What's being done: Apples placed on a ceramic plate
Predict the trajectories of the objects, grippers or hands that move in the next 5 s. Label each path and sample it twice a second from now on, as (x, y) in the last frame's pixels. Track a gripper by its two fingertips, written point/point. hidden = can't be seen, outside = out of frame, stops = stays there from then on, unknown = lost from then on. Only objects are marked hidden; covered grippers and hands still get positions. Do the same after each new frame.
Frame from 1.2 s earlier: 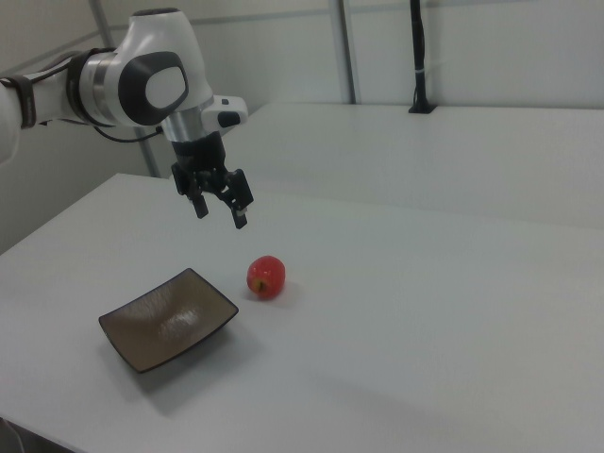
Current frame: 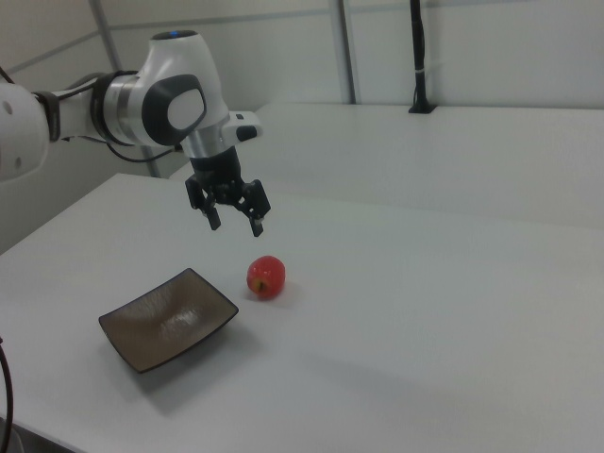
red apple: (266, 277) (266, 277) (269, 277) (271, 277) (272, 268) (266, 257) (226, 282) (186, 306) (180, 311) stops
gripper: (258, 234)/(220, 228) (282, 248)/(243, 248) (287, 262)/(249, 261) (287, 271)/(250, 270) (288, 271)/(263, 270) (284, 245)/(260, 244) (234, 248)/(208, 249) (201, 270)/(168, 274) (202, 268)/(164, 272) (191, 254)/(153, 254) (224, 217)/(192, 206)

